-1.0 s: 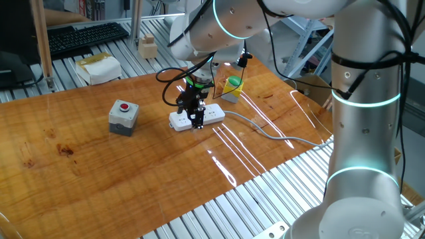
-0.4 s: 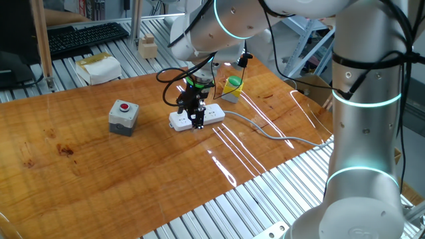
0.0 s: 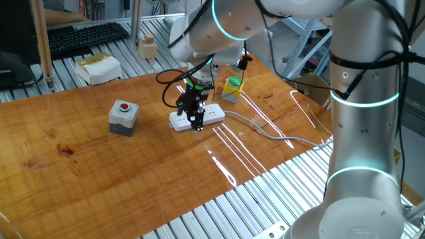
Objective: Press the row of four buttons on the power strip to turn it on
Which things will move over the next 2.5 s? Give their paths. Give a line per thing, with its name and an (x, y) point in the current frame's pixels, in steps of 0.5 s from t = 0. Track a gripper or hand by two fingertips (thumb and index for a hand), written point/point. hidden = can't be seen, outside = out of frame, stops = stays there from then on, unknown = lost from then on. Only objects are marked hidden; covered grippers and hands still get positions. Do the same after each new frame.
human hand: (85, 21)/(92, 21) (85, 21)/(92, 21) (85, 21)/(92, 21) (87, 20)/(94, 20) (99, 18)/(106, 18) (102, 15)/(108, 14)
gripper: (179, 115)/(192, 133) (179, 117)/(191, 135) (181, 111)/(196, 128) (182, 108)/(200, 122) (188, 110)/(203, 116) (198, 110)/(201, 110)

